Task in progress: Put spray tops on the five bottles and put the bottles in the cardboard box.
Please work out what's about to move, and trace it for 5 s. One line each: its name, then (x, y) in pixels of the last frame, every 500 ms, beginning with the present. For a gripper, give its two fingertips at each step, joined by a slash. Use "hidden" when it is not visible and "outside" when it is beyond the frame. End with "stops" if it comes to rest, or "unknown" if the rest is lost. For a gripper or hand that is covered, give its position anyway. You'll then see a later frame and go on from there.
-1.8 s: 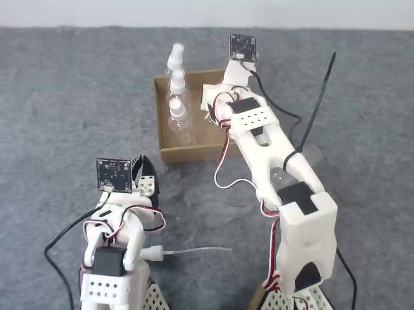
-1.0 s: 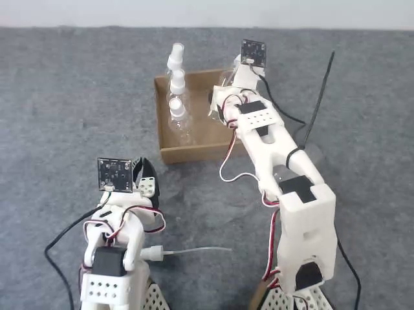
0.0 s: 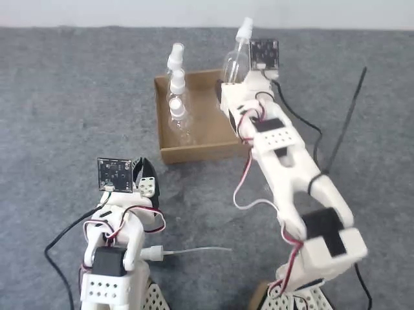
clear plastic bottle: (235, 74) (241, 71) (248, 70) (244, 77) (224, 94) (206, 143) (193, 179) (189, 193) (189, 199) stops
white spray top with tube: (243, 38) (245, 31) (254, 28) (246, 37) (221, 48) (197, 105) (175, 148) (165, 166) (178, 180) (190, 193) (192, 198)
left gripper: (140, 157)/(144, 157) (140, 157)/(144, 157) (140, 157)/(144, 157) (140, 157)/(144, 157) (120, 149)/(124, 149) (119, 147)/(123, 147) (116, 138)/(119, 139) (126, 131)/(130, 131) (149, 136)/(152, 136) (159, 143)/(163, 144) (153, 145)/(156, 146)
right gripper: (218, 80)/(249, 76) (223, 76)/(255, 67) (230, 73)/(266, 61) (226, 82)/(259, 69) (207, 101)/(241, 82) (192, 154)/(220, 129) (178, 190)/(202, 162) (172, 205)/(193, 175) (173, 209)/(196, 179) (174, 210)/(197, 181) (175, 213)/(196, 184)

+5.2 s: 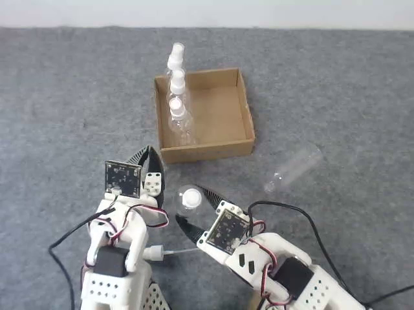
clear plastic bottle: (190, 202) (188, 208) (189, 207) (187, 184) (175, 181) (173, 182) hidden hidden hidden hidden hidden
white spray top with tube: (191, 199) (184, 198) (184, 194) (178, 154) (146, 160) (145, 161) (144, 161) hidden hidden hidden hidden
left gripper: (148, 145)/(151, 146) (148, 147)/(151, 147) (152, 149)/(155, 150) (152, 151)/(156, 152) (140, 154)/(144, 153) (82, 155)/(85, 154) (63, 161)/(67, 160) (54, 164)/(57, 162) (45, 167)/(48, 166) stops
right gripper: (175, 214)/(196, 185) (179, 222)/(200, 193) (182, 223)/(202, 192) (182, 220)/(205, 188) (178, 211)/(203, 182) (179, 209)/(206, 178) (158, 205)/(183, 173) (147, 201)/(174, 167) (144, 197)/(170, 164) (147, 196)/(172, 165) (152, 196)/(176, 166)

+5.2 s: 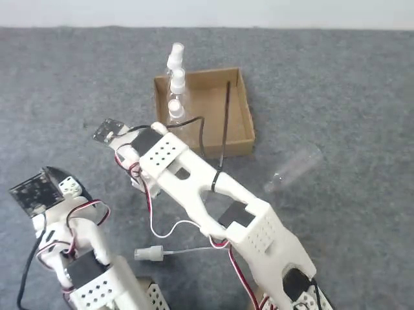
clear plastic bottle: hidden hidden hidden hidden hidden hidden (170, 178) (191, 192) (216, 179) (235, 164) (240, 159)
left gripper: (42, 168)/(45, 167) (42, 168)/(45, 167) (42, 168)/(45, 167) (41, 167)/(44, 165) (22, 172)/(27, 170) (35, 176)/(39, 175) (49, 185)/(53, 184) (67, 183)/(73, 181) (72, 178)/(84, 177) (83, 173)/(107, 170) (98, 172)/(123, 164)
right gripper: (155, 196)/(178, 167) (157, 197)/(178, 169) (157, 199)/(176, 172) (155, 198)/(173, 174) (154, 198)/(172, 173) (154, 195)/(173, 170) (162, 193)/(181, 168) (183, 204)/(205, 179) (202, 187)/(227, 165) (217, 169)/(245, 152) (222, 164)/(251, 148)

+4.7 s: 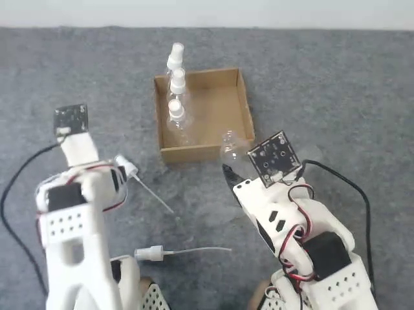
clear plastic bottle: (240, 160) (240, 159) (239, 160) (233, 167) (228, 171) (226, 173) (217, 178) (208, 183) (199, 187) stops
white spray top with tube: (131, 171) (131, 171) (127, 173) (121, 176) (111, 167) (105, 161) (95, 150) (98, 141) (100, 132) (107, 128) (114, 126)
left gripper: (91, 172)/(120, 167) (103, 172)/(125, 161) (114, 169)/(126, 164) (116, 168)/(123, 166) (105, 157)/(113, 154) (96, 141)/(103, 137) (78, 113)/(87, 112) (76, 109)/(86, 105) (74, 104)/(85, 98) (81, 101)/(92, 95) (90, 99)/(101, 94)
right gripper: (223, 164)/(251, 148) (222, 163)/(251, 148) (221, 164)/(250, 148) (214, 172)/(241, 153) (209, 177)/(235, 156) (208, 178)/(234, 158) (201, 185)/(225, 163) (191, 190)/(215, 167) (182, 195)/(205, 170) (180, 195)/(202, 170) (179, 193)/(201, 169)

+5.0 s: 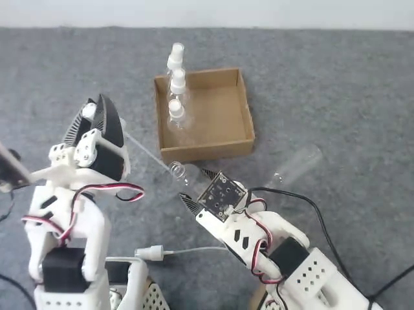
clear plastic bottle: (197, 185) (194, 190) (193, 189) (192, 184) (195, 178) (199, 172) (202, 165) (199, 165) (191, 168) (192, 174) (206, 150)
white spray top with tube: (114, 126) (120, 127) (139, 136) (159, 148) (165, 151) (173, 151) (184, 150) (202, 175) (210, 187) (212, 190) (219, 156)
left gripper: (90, 99)/(101, 94) (98, 100)/(109, 95) (121, 108)/(133, 103) (138, 117)/(155, 113) (113, 117)/(140, 105) (95, 117)/(130, 100) (115, 119)/(148, 107) (164, 125)/(202, 130) (156, 127)/(195, 132) (101, 127)/(144, 123) (93, 138)/(132, 129)
right gripper: (179, 193)/(201, 169) (176, 197)/(197, 171) (175, 197)/(196, 171) (173, 191)/(194, 165) (175, 185)/(198, 160) (178, 179)/(203, 154) (183, 174)/(209, 147) (184, 180)/(210, 152) (182, 184)/(208, 157) (187, 192)/(211, 165) (198, 162)/(223, 139)

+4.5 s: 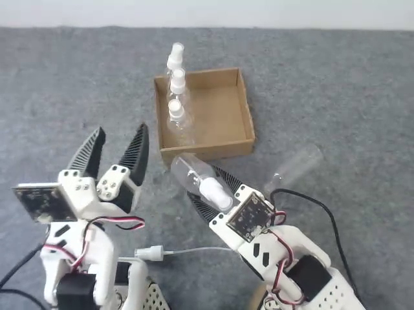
clear plastic bottle: (192, 174) (206, 150) (220, 126) (224, 106) (221, 89) (224, 82) hidden hidden hidden (230, 84) (230, 84)
white spray top with tube: (212, 190) (219, 156) (225, 123) (225, 96) (221, 75) (222, 66) hidden hidden hidden (231, 60) (231, 60)
left gripper: (101, 127)/(144, 123) (93, 138)/(132, 129) (84, 149)/(119, 136) (81, 154)/(115, 139) stops
right gripper: (187, 192)/(211, 165) (198, 162)/(223, 139) (210, 133)/(235, 114) (213, 112)/(239, 96) (210, 98)/(237, 85) (213, 92)/(240, 80) (215, 91)/(244, 80) (215, 91)/(246, 80) (216, 91)/(247, 80) (223, 94)/(254, 82) (253, 102)/(279, 86)

